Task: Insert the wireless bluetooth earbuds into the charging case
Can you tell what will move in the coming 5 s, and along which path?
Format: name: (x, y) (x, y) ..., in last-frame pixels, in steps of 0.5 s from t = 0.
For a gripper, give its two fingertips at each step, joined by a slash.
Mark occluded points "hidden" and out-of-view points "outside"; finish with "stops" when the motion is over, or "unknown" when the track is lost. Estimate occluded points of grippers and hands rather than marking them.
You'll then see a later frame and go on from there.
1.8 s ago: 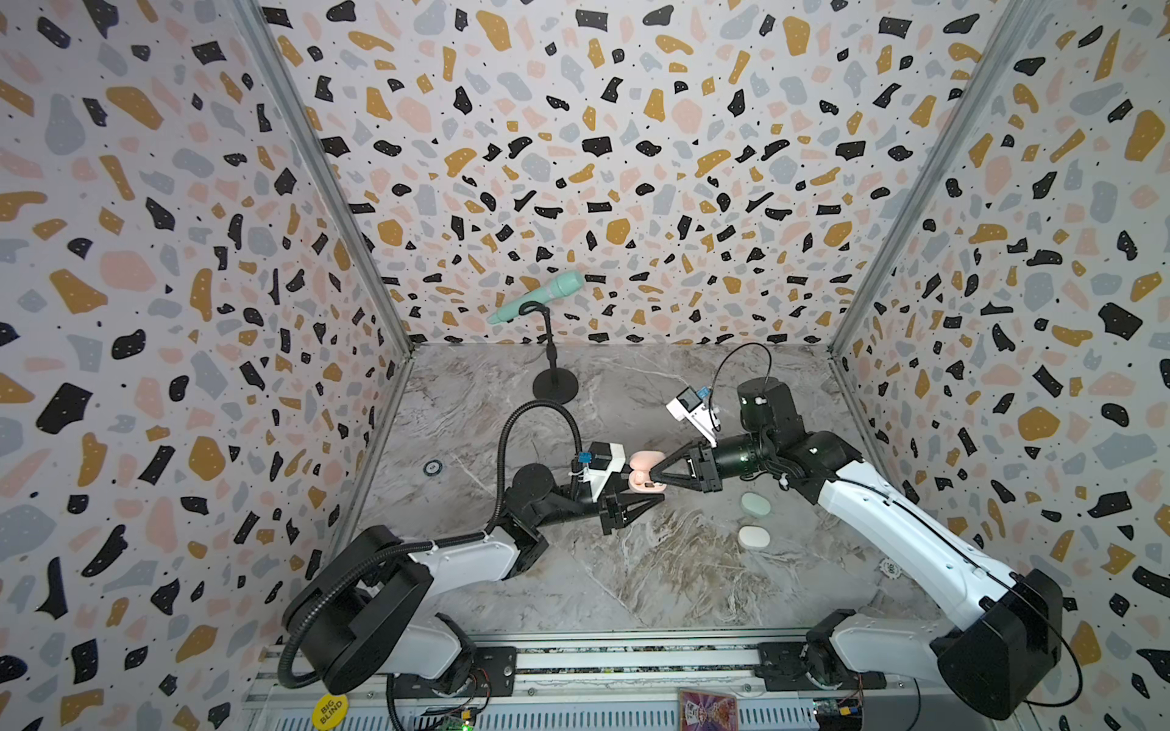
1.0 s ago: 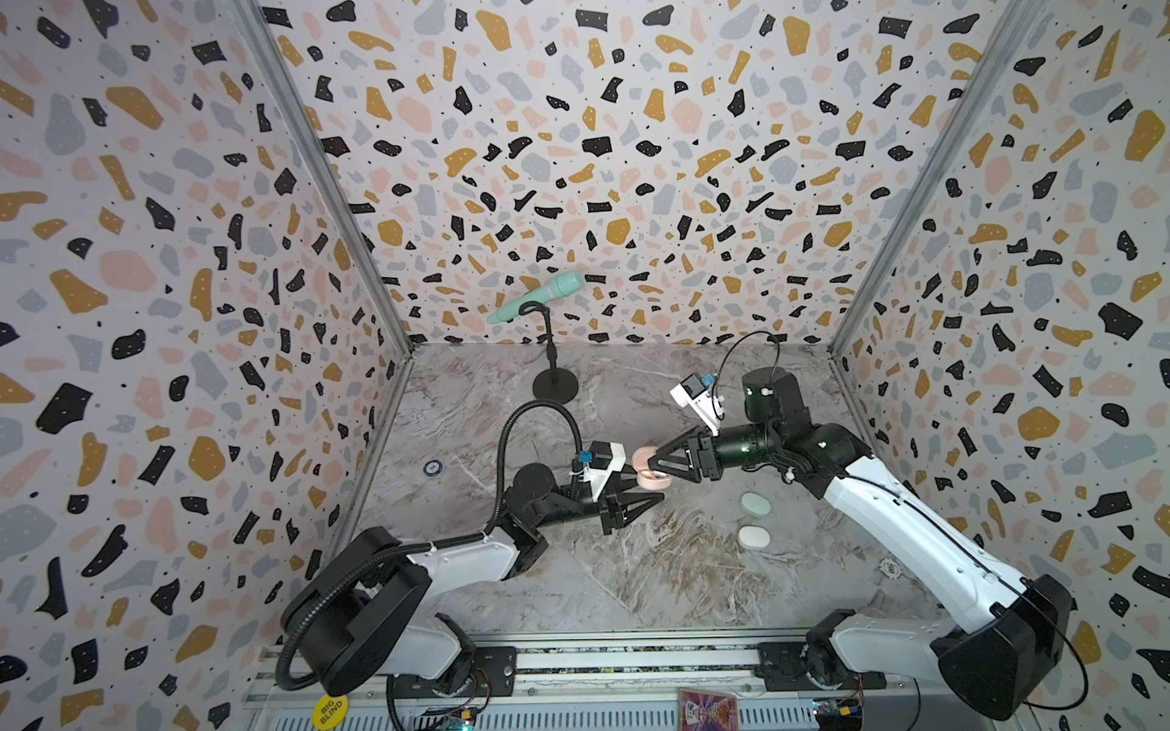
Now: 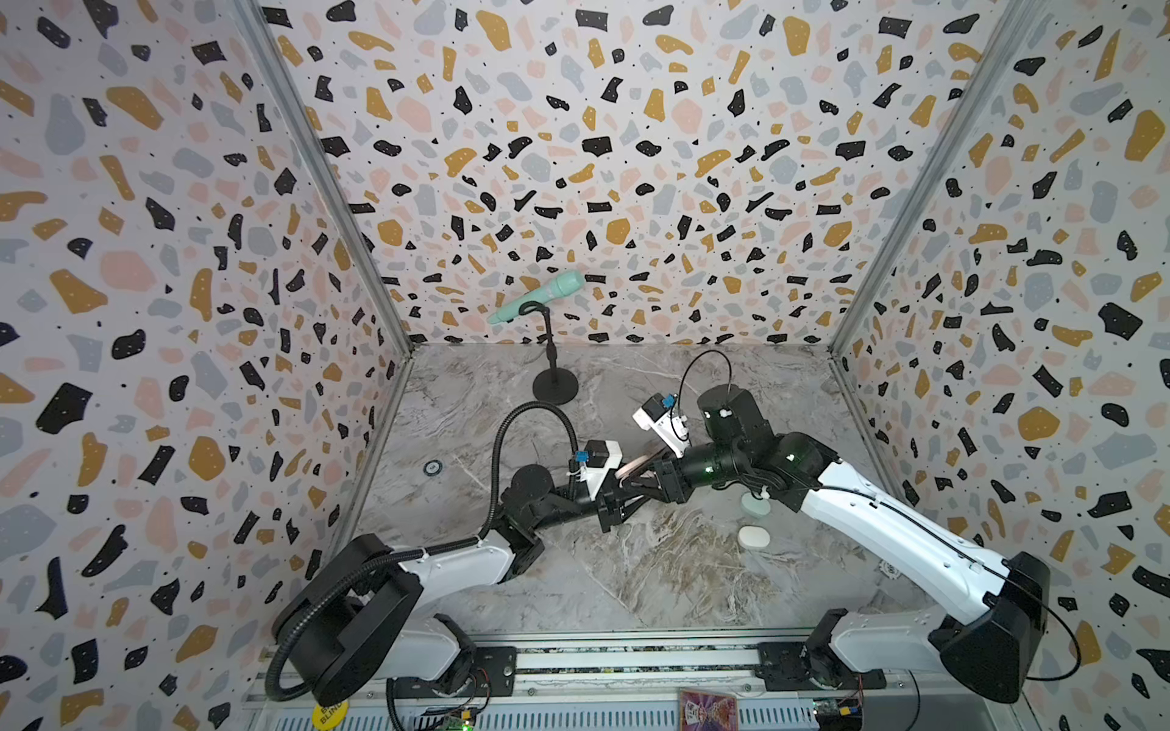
pink earbud charging case: (634, 471) (634, 471) (634, 470) (637, 471) (642, 472) (642, 476) (643, 480) (645, 482) (645, 482) (652, 486) (656, 492)
robot's left gripper: (651, 472)/(659, 492) (651, 472)/(658, 490) (652, 467)/(659, 484) (655, 474)/(661, 490) (660, 472)/(665, 489) (661, 478)/(665, 495) (662, 481)/(666, 499) (663, 485)/(666, 503) (655, 463)/(668, 505) (657, 476)/(669, 526) (656, 477)/(667, 525)
robot's right gripper: (624, 484)/(631, 477) (625, 486)/(634, 478) (639, 475)/(653, 462) (649, 472)/(666, 451) (648, 497)/(664, 461) (647, 485)/(662, 452) (644, 480)/(650, 465) (650, 476)/(651, 470) (649, 477)/(651, 473) (660, 474)/(662, 469) (666, 482)/(667, 477)

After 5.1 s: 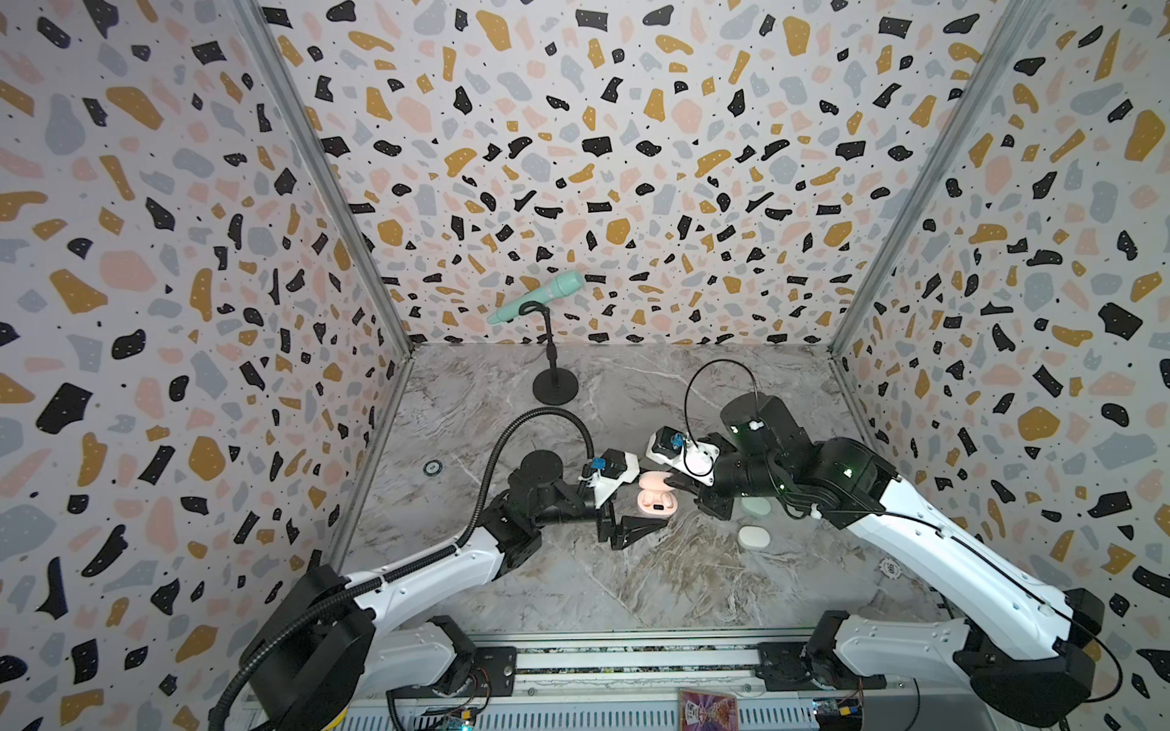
pink earbud charging case: (656, 493) (658, 487) (656, 484) (656, 482) (656, 481) (656, 480) (651, 474) (647, 469) (640, 462) (612, 446) (597, 445)
robot's left gripper: (656, 477)/(666, 524) (660, 477)/(667, 519) (663, 480)/(668, 515) (665, 487)/(668, 511) (665, 486)/(669, 509) (665, 486)/(669, 508) (665, 485)/(669, 507) (665, 485)/(669, 507) (648, 468)/(654, 488) (618, 447)/(627, 465) (603, 448)/(614, 465)
robot's right gripper: (666, 482)/(668, 477) (667, 477)/(669, 473) (666, 474)/(668, 470) (665, 473)/(667, 468) (665, 472)/(667, 468) (666, 471)/(667, 467) (665, 478)/(670, 463) (665, 481)/(678, 450) (671, 479)/(688, 441) (668, 481)/(694, 468) (611, 486)/(639, 476)

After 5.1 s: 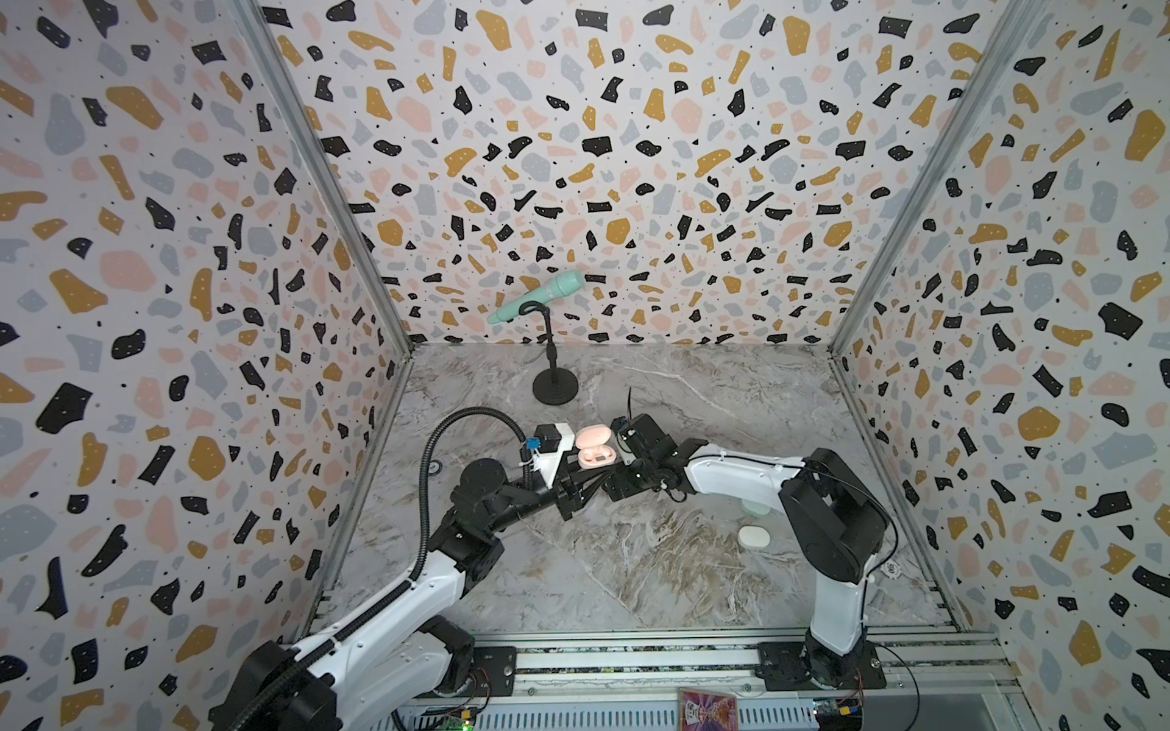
robot's right gripper: (603, 485)/(632, 474) (598, 484)/(626, 472) (642, 493)/(669, 481) (635, 486)/(662, 477) (620, 487)/(644, 481) (613, 487)/(634, 483) (610, 491)/(630, 487) (614, 484)/(632, 479) (610, 490)/(624, 482) (614, 498)/(627, 490) (616, 498)/(624, 492)

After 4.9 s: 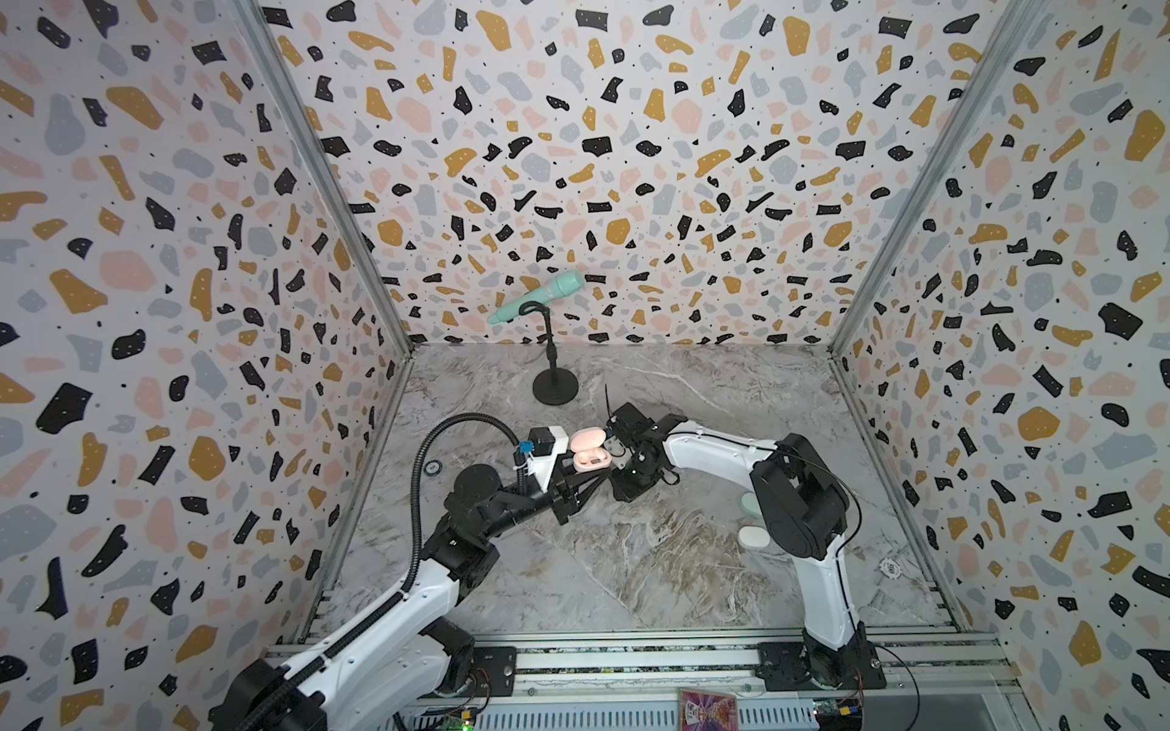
pink earbud charging case: (589, 450) (589, 450) (603, 454) (615, 455) (622, 450) (628, 445) stops
robot's left gripper: (596, 452)/(608, 469) (596, 452)/(608, 469) (601, 454)/(612, 470) (629, 458)/(639, 476) (640, 446)/(649, 466) stops
robot's right gripper: (615, 499)/(625, 492) (619, 496)/(623, 493) (651, 479)/(656, 477) (678, 438)/(682, 438) (667, 429)/(670, 428) (633, 440)/(636, 439) (626, 436)/(629, 435) (622, 443)/(624, 443) (620, 444)/(624, 443) (618, 443)/(629, 440) (622, 443)/(634, 440)

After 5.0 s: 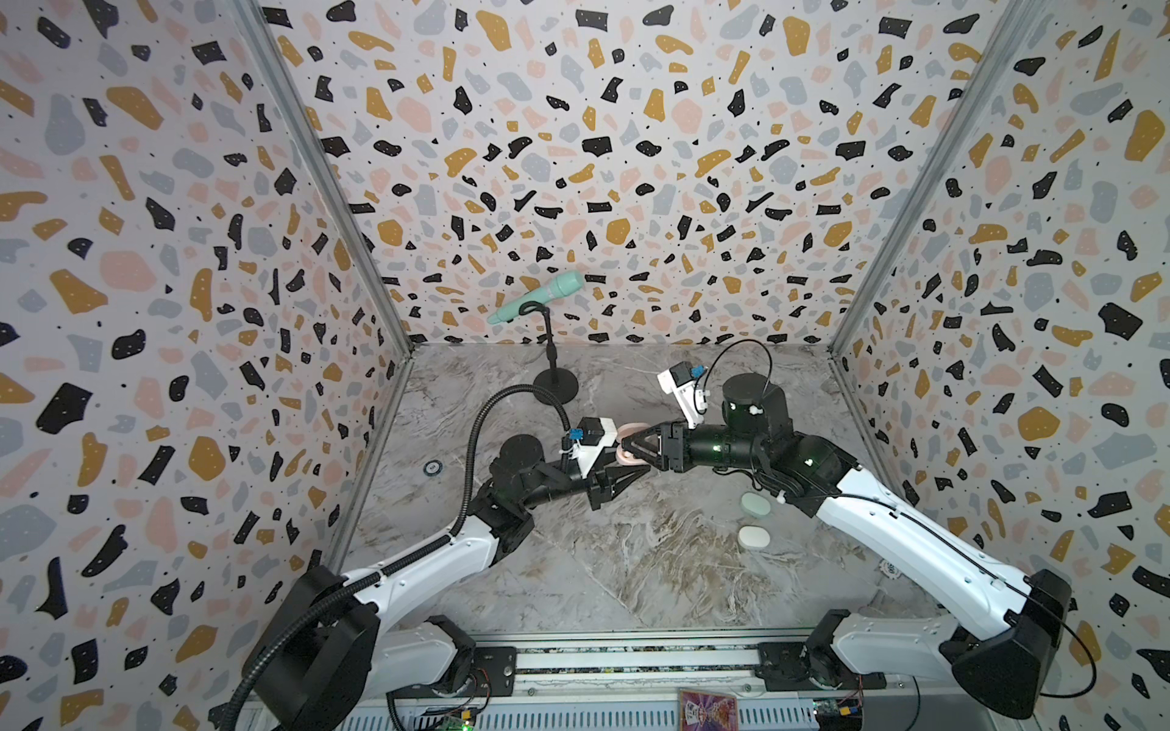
robot's left gripper: (641, 448)/(649, 468) (641, 448)/(649, 468) (641, 448)/(649, 468) (641, 447)/(649, 467) (641, 447)/(649, 467) (640, 449)/(648, 469) (640, 448)/(648, 469) (637, 443)/(649, 471) (578, 428)/(618, 459) (547, 445)/(593, 463) (532, 444)/(580, 458)
robot's right gripper: (622, 443)/(634, 440) (620, 451)/(632, 447) (639, 425)/(655, 419) (627, 406)/(644, 404) (630, 433)/(648, 429) (625, 445)/(650, 438) (610, 454)/(638, 447) (612, 452)/(637, 446) (696, 462)/(721, 463) (697, 503)/(721, 502) (695, 506)/(724, 505)

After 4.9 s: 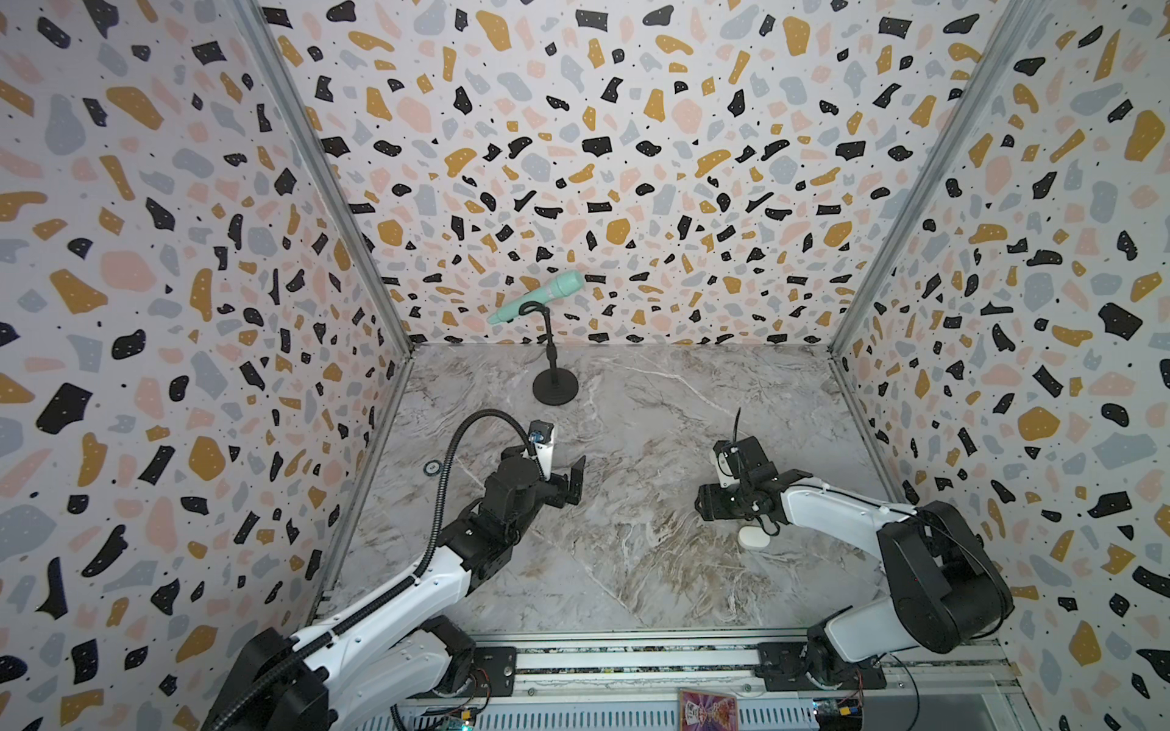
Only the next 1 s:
robot's left gripper: (535, 445)/(583, 459) (500, 427)/(552, 436) (455, 454)/(507, 454)
robot's right gripper: (696, 506)/(723, 504) (700, 466)/(740, 463) (752, 449)/(796, 449)

